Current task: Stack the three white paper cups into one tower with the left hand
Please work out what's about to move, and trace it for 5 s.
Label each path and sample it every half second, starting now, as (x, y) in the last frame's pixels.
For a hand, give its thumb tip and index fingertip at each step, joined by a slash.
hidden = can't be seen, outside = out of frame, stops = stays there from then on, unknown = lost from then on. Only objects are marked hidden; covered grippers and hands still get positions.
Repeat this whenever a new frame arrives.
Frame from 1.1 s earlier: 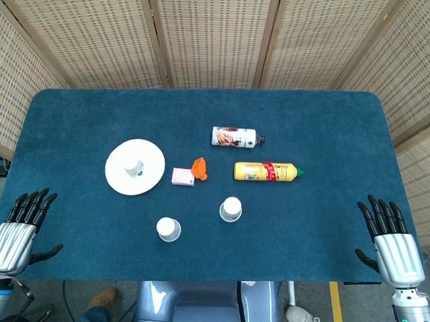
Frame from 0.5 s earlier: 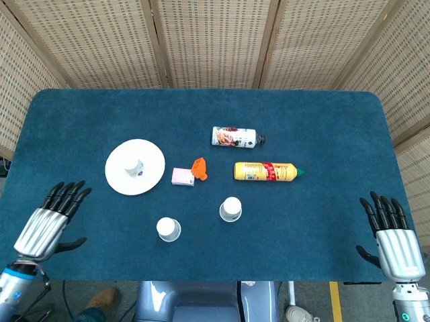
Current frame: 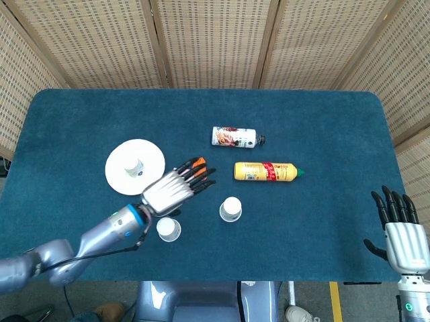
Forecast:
white paper cup: (230, 209) (230, 209) (230, 209) (220, 202) (163, 193) (154, 223) (159, 224) (169, 230) stops
left robot hand: (181, 212)/(216, 182) (216, 209)/(247, 187) (221, 214)/(247, 195) (209, 208)/(234, 188) (147, 203)/(171, 176) (139, 230)/(165, 203) (145, 230)/(171, 205) (147, 237)/(185, 201) (120, 187)/(141, 143) (113, 178)/(123, 145) (127, 177)/(136, 150)
right robot hand: (365, 240)/(372, 192) (374, 236)/(386, 187) (377, 235)/(390, 187) (374, 237)/(386, 188) (368, 240)/(376, 192) (363, 241)/(371, 194) (367, 241)/(376, 192) (367, 241)/(375, 193) (364, 242)/(371, 194) stops

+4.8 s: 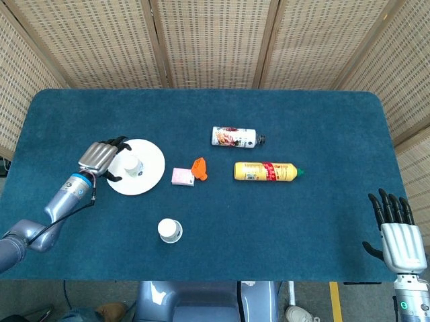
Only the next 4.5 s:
white paper cup: (133, 167) (133, 167) (130, 166) (142, 171) (159, 208) (166, 224) (168, 226) (169, 229) stops
left robot hand: (122, 178)/(131, 149) (136, 175)/(143, 152) (134, 174)/(135, 161) (144, 179)/(146, 165) (157, 217)/(165, 204) (164, 232)/(173, 220) (165, 234)/(173, 221) (163, 234)/(185, 209) (135, 224)/(158, 182) (85, 204)/(81, 154)

